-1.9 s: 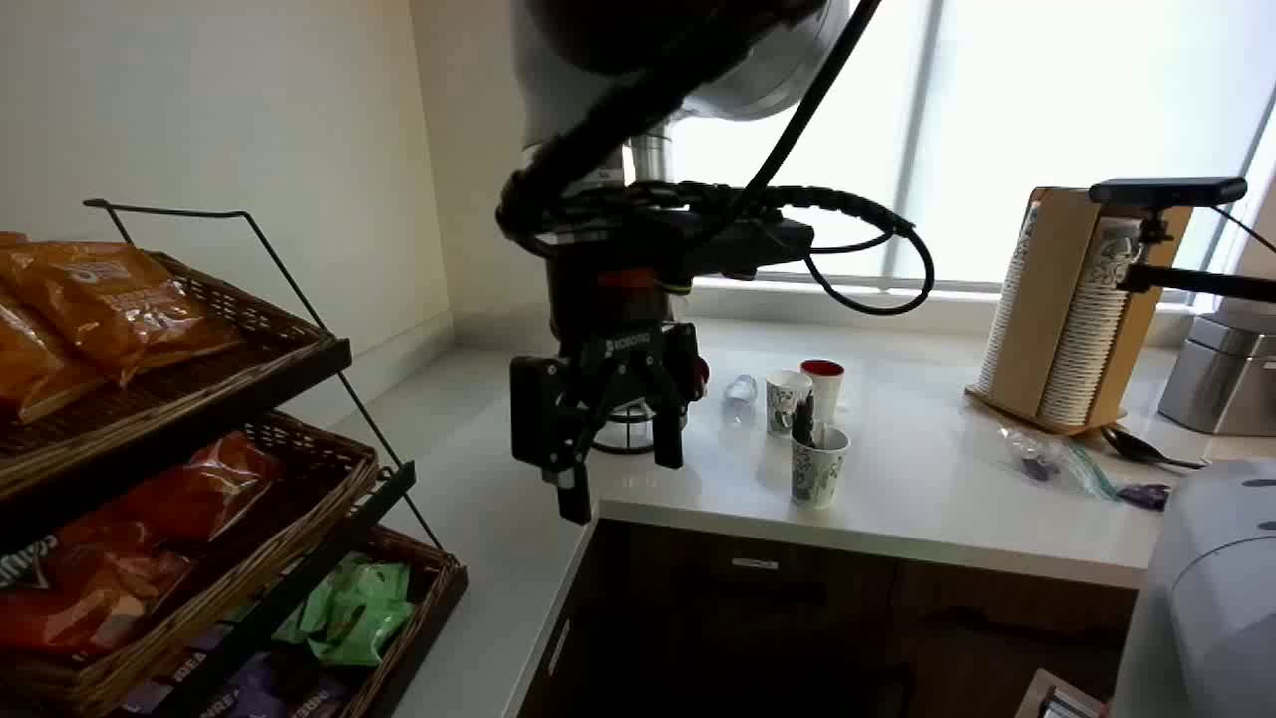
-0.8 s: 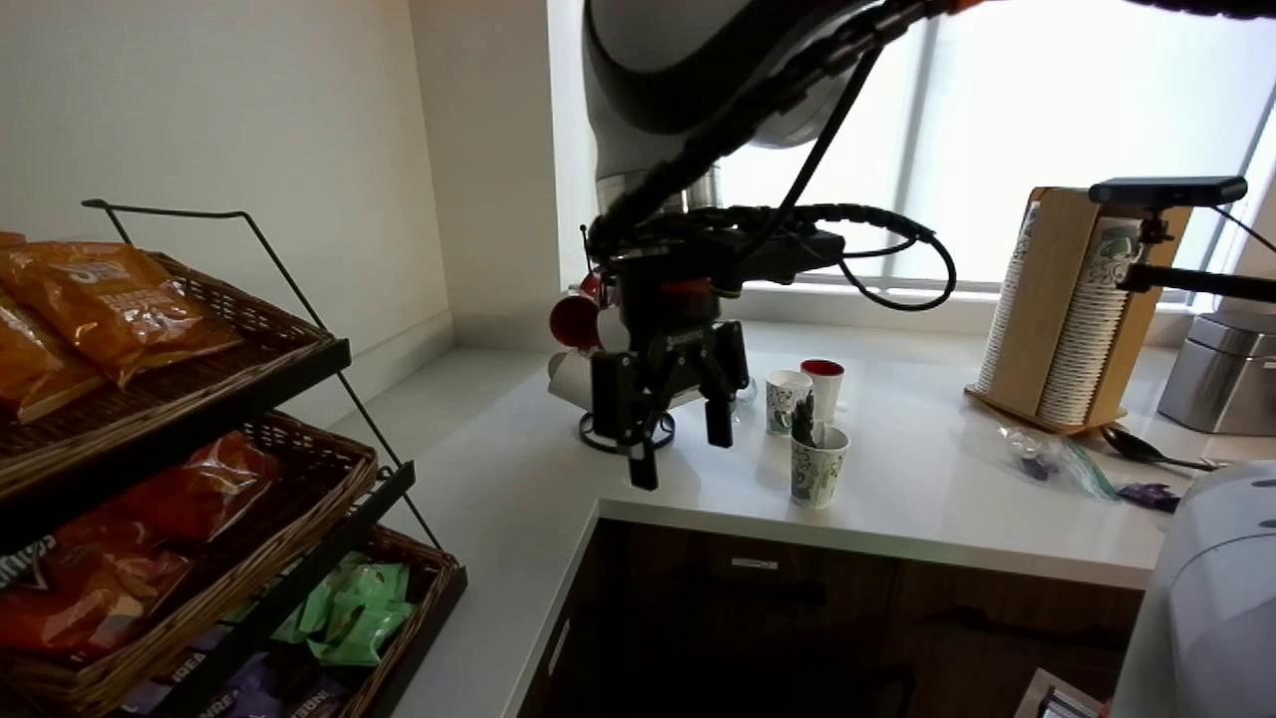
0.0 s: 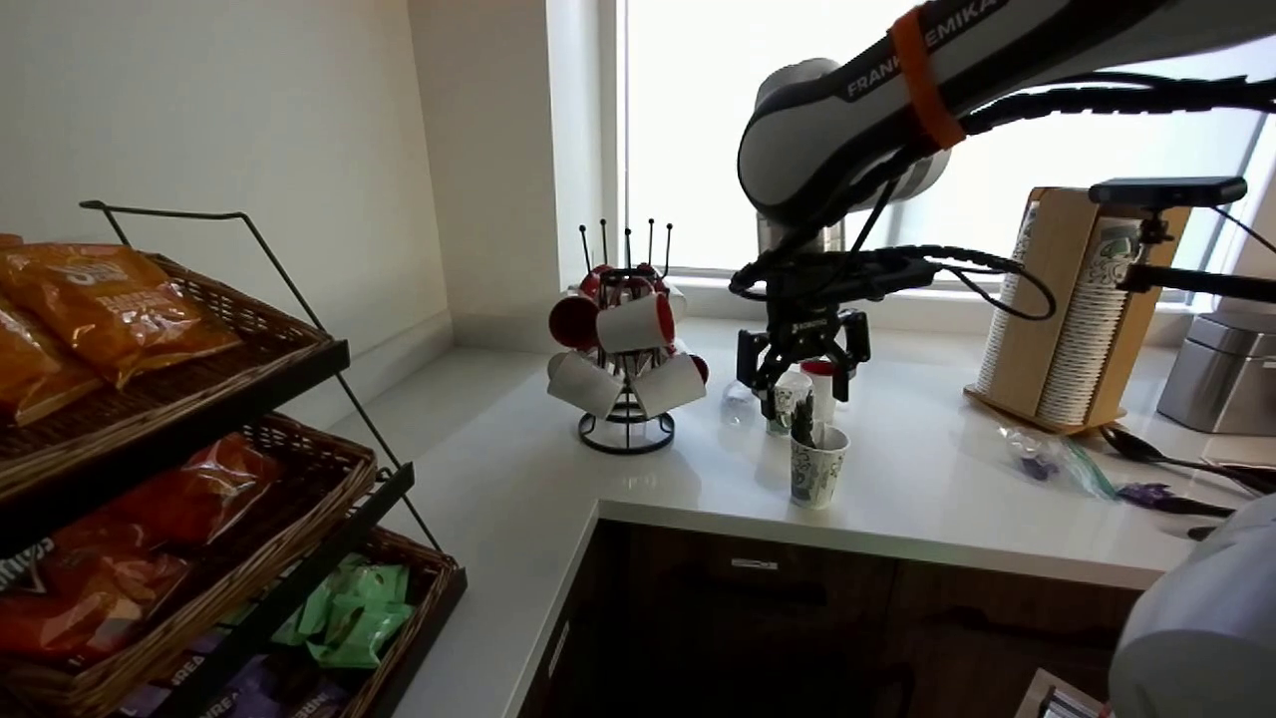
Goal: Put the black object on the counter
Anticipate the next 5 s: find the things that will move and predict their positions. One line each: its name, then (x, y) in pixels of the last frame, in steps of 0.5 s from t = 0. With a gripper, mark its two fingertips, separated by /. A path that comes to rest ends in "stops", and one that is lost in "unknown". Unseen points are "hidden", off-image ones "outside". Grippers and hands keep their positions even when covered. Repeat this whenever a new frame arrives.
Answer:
gripper: (836, 397)/(771, 414) (838, 397)/(771, 414) (826, 391)/(757, 402) (826, 397)/(764, 397) (825, 406)/(768, 400) (808, 405)/(755, 391) (811, 407)/(759, 391) (805, 417)/(774, 408) (805, 422)/(786, 416) (801, 419)/(793, 417) (798, 417)/(797, 417)

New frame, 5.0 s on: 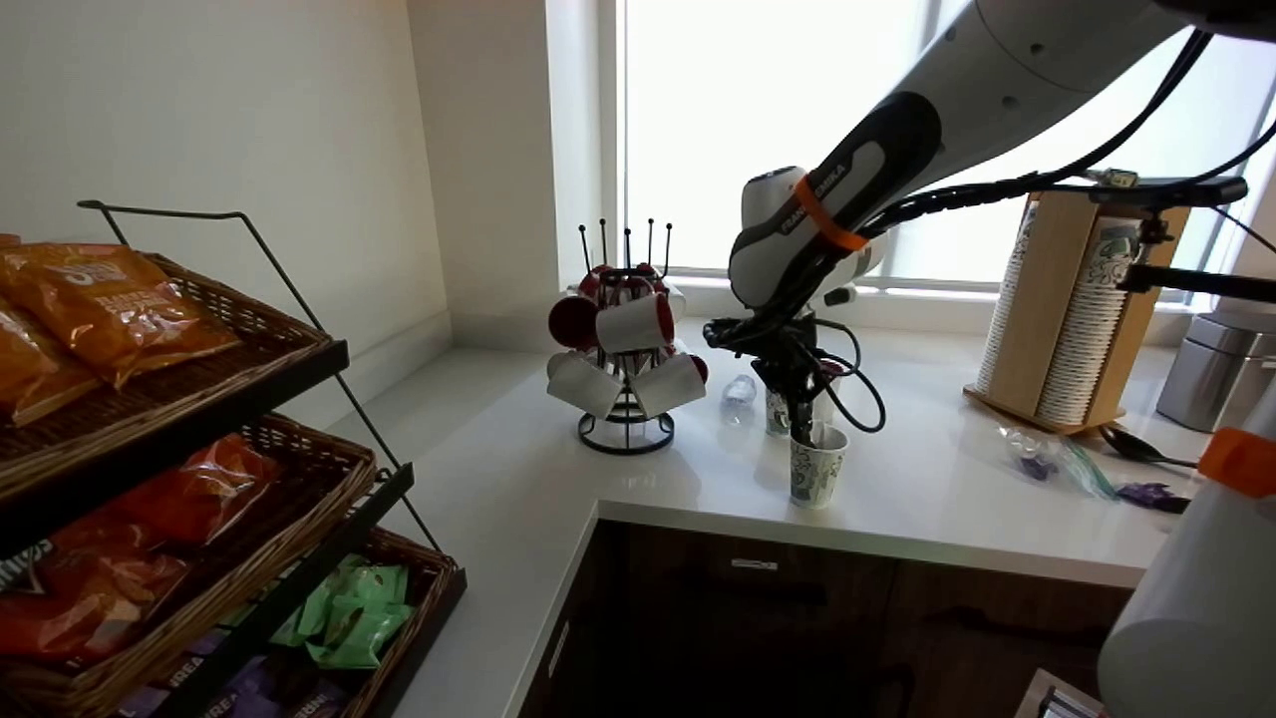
black plastic knife: (807, 443) (802, 428) (807, 411) (814, 412) (821, 414) (827, 415) (819, 413) (812, 411) (811, 402) (817, 391) (815, 371)
gripper: (798, 417)/(797, 417) (799, 401)/(798, 400) (806, 382)/(804, 381) (811, 381)/(810, 380) (824, 383)/(822, 383) (825, 385)/(824, 384) (816, 376)/(815, 375) (811, 377)/(810, 376) (811, 374)/(810, 373) (820, 361)/(819, 361) (820, 347)/(819, 346)

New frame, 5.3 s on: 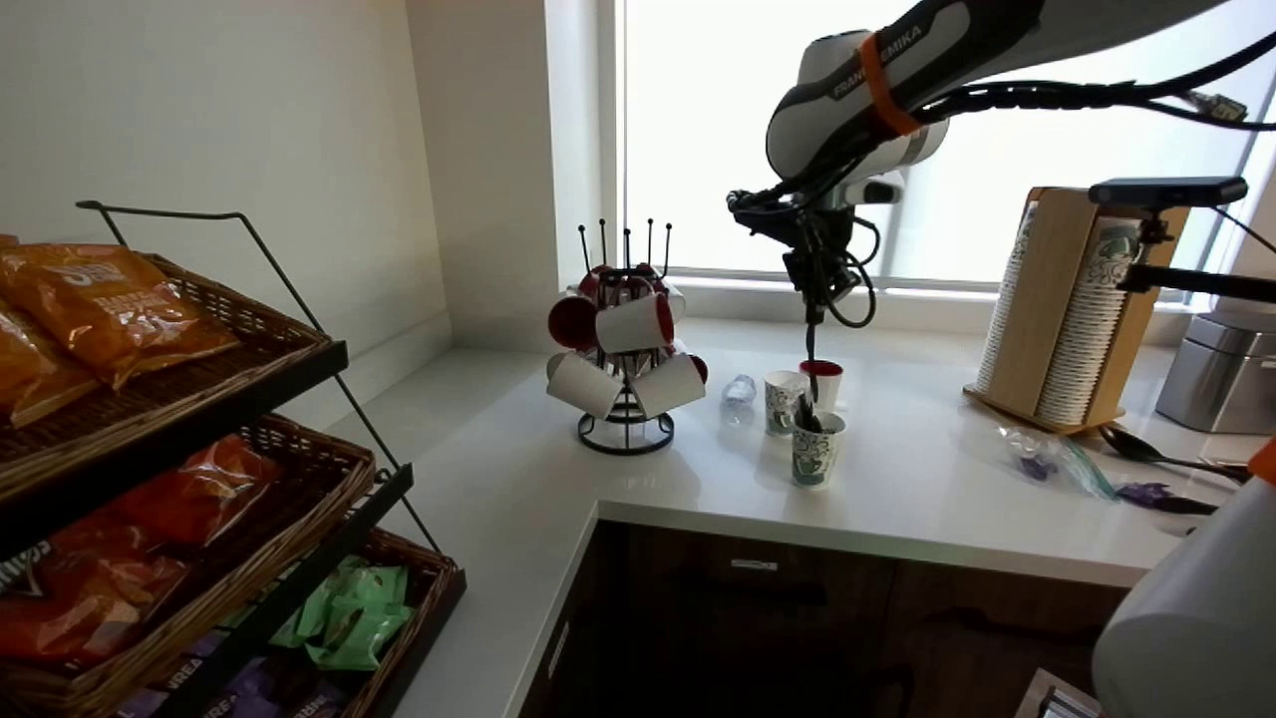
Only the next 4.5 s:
black plastic knife: (811, 355) (847, 373) (882, 390) (917, 409) (937, 446) (958, 483) (971, 505) stops
gripper: (817, 323)/(816, 322) (838, 300)/(837, 300) (887, 341)/(886, 340) (906, 388)/(904, 387) (933, 425)/(932, 425) (960, 439)/(953, 440) (976, 446)/(953, 451) (947, 413)/(905, 418) (896, 368)/(845, 365) (875, 324)/(825, 314)

